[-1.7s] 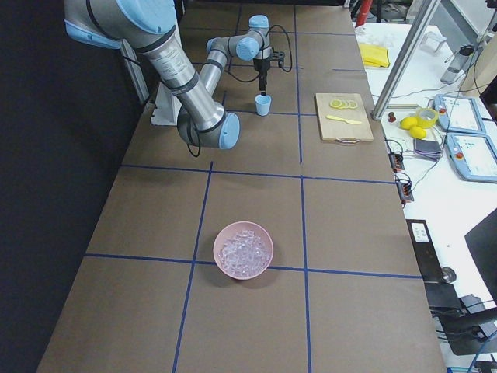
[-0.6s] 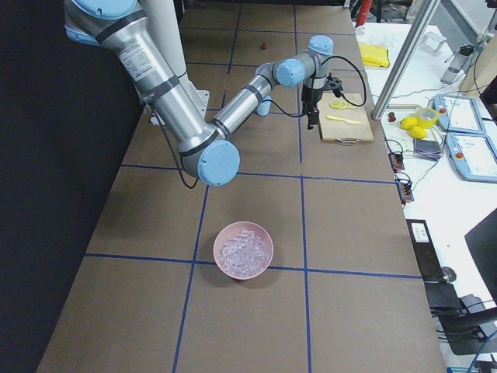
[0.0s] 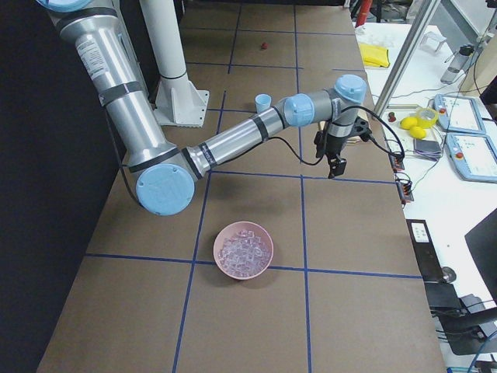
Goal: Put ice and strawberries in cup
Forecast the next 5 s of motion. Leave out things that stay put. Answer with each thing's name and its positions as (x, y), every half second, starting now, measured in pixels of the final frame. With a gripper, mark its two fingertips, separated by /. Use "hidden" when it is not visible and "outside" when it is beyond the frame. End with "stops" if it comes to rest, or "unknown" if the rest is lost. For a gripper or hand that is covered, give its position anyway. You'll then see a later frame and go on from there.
left gripper: (330, 178)/(334, 176) (309, 208)/(314, 207) (288, 238)/(294, 238) (266, 269)/(273, 268) (264, 272)/(271, 272) stops
right gripper: outside outside outside outside outside outside outside outside (280, 18)/(280, 15) (274, 33)/(274, 30) (269, 39)/(269, 37)

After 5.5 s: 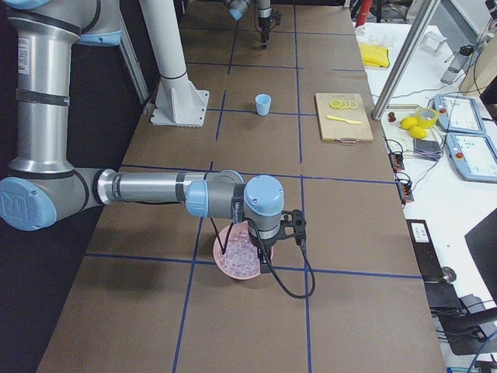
red strawberry: (264, 46) (264, 46) (264, 44) (265, 38) (268, 34) (268, 49) (267, 65) (263, 83) hidden hidden hidden
right gripper: (264, 46)/(264, 44) (264, 47)/(264, 44) (264, 46)/(264, 43) (265, 40)/(265, 37) (269, 36)/(268, 33) (269, 51)/(268, 48) (268, 67)/(266, 65) (265, 85)/(262, 83) (264, 91)/(261, 89) (265, 90)/(263, 88) (275, 69)/(273, 66)

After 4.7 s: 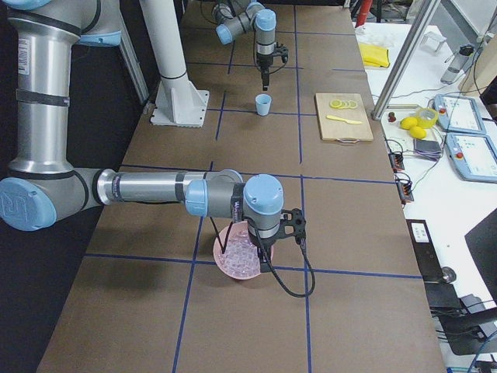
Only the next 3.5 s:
right gripper: (266, 90)/(264, 88) (279, 57)/(278, 55) (291, 23)/(290, 20) outside outside outside outside outside

